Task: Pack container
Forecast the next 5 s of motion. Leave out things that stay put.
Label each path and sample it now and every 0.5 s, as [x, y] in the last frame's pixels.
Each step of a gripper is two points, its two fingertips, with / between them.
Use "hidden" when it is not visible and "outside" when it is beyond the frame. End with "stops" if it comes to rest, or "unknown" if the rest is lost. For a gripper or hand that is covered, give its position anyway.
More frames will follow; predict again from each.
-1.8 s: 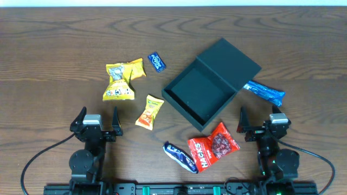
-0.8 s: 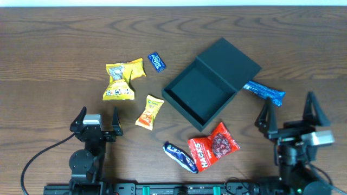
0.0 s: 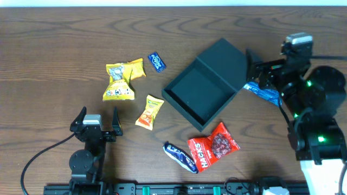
robot's right gripper: [246, 52]/[280, 46] [237, 102]/[267, 101] [239, 106]/[267, 115] [258, 88]/[274, 115] [270, 88]/[282, 117] [248, 117]/[275, 136] [219, 148]/[244, 130] [205, 140]/[206, 111] [214, 155]/[207, 127] [198, 165]/[192, 138] [200, 161]/[196, 134]

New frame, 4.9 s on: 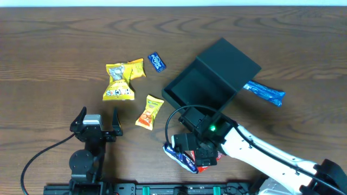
red Hacks candy bag: [213, 147] [213, 149] [213, 151] [213, 152] [196, 142] [184, 120] [184, 96] [182, 89] [193, 86] stops
robot's right gripper: [200, 161]/[196, 133] [200, 164]/[196, 137] [199, 157]/[198, 146] [198, 151]/[198, 151] [185, 134]/[185, 134] [169, 101]/[169, 101] [186, 77]/[186, 77] [190, 72]/[190, 72] [208, 73]/[208, 73] [203, 77]/[203, 77] [202, 66]/[203, 69]

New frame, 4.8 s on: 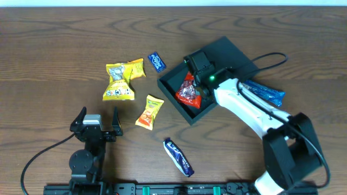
red Hacks candy bag: [192, 87] [192, 86] [192, 86] [190, 85] [186, 81] [183, 78] [183, 78] [183, 78] [185, 80] [180, 81] [181, 88]
dark box with open lid: [208, 81] [208, 81] [208, 81] [208, 81] [207, 79] [206, 78] [206, 78] [206, 78] [207, 80] [194, 75] [193, 73]
yellow and orange snack packet: [150, 112] [150, 112] [150, 112] [150, 112] [150, 112] [150, 112] [150, 112] [150, 112] [150, 112] [150, 112] [145, 121]
robot's right gripper: [203, 65]/[204, 82] [216, 94]/[216, 94] [207, 95]/[207, 95] [203, 97]/[203, 97] [188, 85]/[188, 85] [192, 83]/[195, 87] [194, 97]/[212, 118] [194, 107]/[206, 121] [198, 115]/[201, 117] [208, 106]/[208, 106] [221, 98]/[221, 98]

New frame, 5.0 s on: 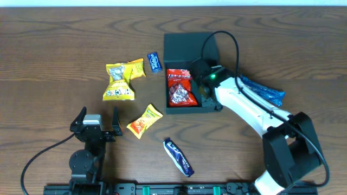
robot's right gripper: [221, 98]/[221, 98] [221, 97]/[238, 94] [189, 81]/[216, 76] [137, 64]/[161, 61] [114, 72]/[136, 73] [109, 77]/[127, 79] [109, 83]/[125, 84] [108, 80]/[125, 79] [114, 78]/[131, 74] [116, 80]/[127, 78] [122, 79]/[122, 79]

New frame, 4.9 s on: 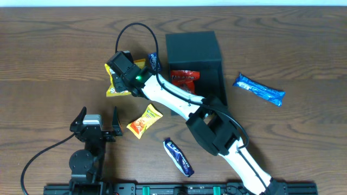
yellow Hacks candy bag: [119, 79] [127, 74] [135, 69] [158, 74] [185, 82] [198, 89] [201, 93] [206, 91] stops
robot's right gripper: [121, 80]/[123, 79] [123, 80]/[123, 80] [135, 69]/[135, 69] [166, 74]/[166, 74] [197, 81]/[197, 81] [198, 85]/[198, 85] [204, 91]/[203, 84] [194, 84]/[199, 67] [190, 66]/[212, 84] [202, 82]/[207, 103] [202, 83]/[205, 92]

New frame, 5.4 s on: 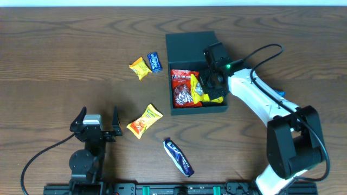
yellow Hacks candy bag: [207, 89] [206, 85] [205, 83] stops
robot's right gripper: [204, 88]/[204, 88] [204, 82]/[204, 82] [204, 85]/[204, 85] [207, 86]/[207, 86] [207, 87]/[209, 86] [195, 89]/[219, 74] [241, 107]/[260, 85] [259, 107]/[276, 87] [255, 99]/[269, 81] [251, 99]/[263, 82] [253, 94]/[260, 84]

